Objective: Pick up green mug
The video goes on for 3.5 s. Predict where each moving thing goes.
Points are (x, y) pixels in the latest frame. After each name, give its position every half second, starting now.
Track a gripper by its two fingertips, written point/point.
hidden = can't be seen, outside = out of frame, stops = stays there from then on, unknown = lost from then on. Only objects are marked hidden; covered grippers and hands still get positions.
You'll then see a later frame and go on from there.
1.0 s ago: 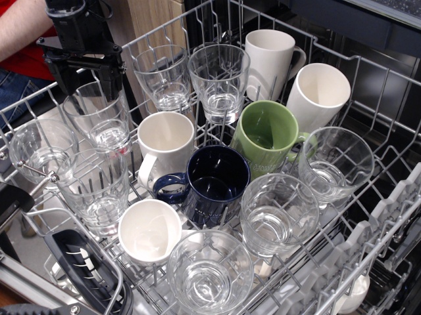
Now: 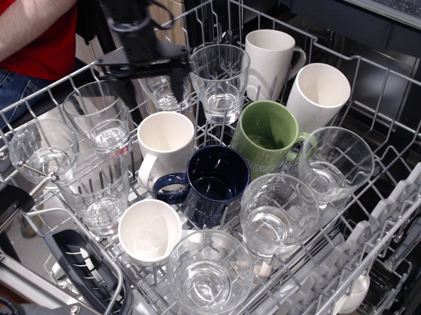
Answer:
green mug: (266, 140) (266, 140) (266, 140) (266, 140) (267, 140) (265, 134) (262, 112) (275, 79)
black robot gripper: (132, 108)/(180, 102) (186, 114)/(234, 109) (235, 127)/(276, 123) (227, 140)/(263, 135) (234, 150)/(252, 145) (231, 142)/(247, 135) (224, 116)/(240, 107) (231, 82)/(247, 71)

